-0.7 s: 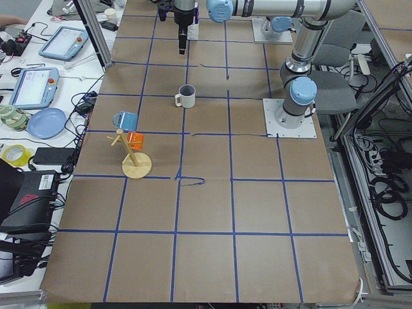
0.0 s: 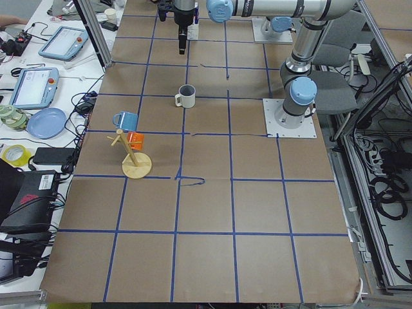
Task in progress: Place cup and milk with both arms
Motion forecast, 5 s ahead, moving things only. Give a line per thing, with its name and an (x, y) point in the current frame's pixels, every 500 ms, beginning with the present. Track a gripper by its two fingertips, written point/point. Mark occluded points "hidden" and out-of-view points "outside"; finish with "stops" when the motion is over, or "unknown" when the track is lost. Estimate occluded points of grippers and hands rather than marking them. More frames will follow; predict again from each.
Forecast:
white mug: (186, 97) (186, 97) (186, 97) (186, 97) (186, 97) (186, 97) (186, 96) (186, 96) (184, 87) (183, 73) (187, 62)
left gripper: (182, 54)/(182, 50) (182, 55)/(182, 51) (182, 55)/(182, 51) (183, 57)/(183, 52) (184, 73)/(184, 68) (185, 91)/(186, 85) (186, 100)/(186, 95) (186, 99)/(186, 95) (185, 90)/(185, 87) (185, 75)/(185, 72) (190, 64)/(190, 62)
right gripper: outside outside outside outside outside outside (185, 7)/(186, 3) (187, 10)/(187, 5) (189, 12)/(189, 7) (189, 16)/(189, 11) (188, 25)/(188, 21)

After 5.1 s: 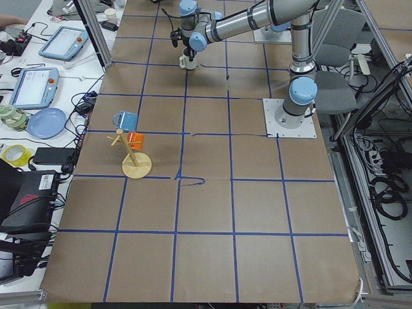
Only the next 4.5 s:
left gripper: (191, 61)/(191, 59) (187, 66)/(187, 62) (183, 71)/(183, 66) (178, 69)/(179, 64) (178, 66)/(179, 61) (179, 63)/(180, 58) (181, 60)/(182, 55) stops

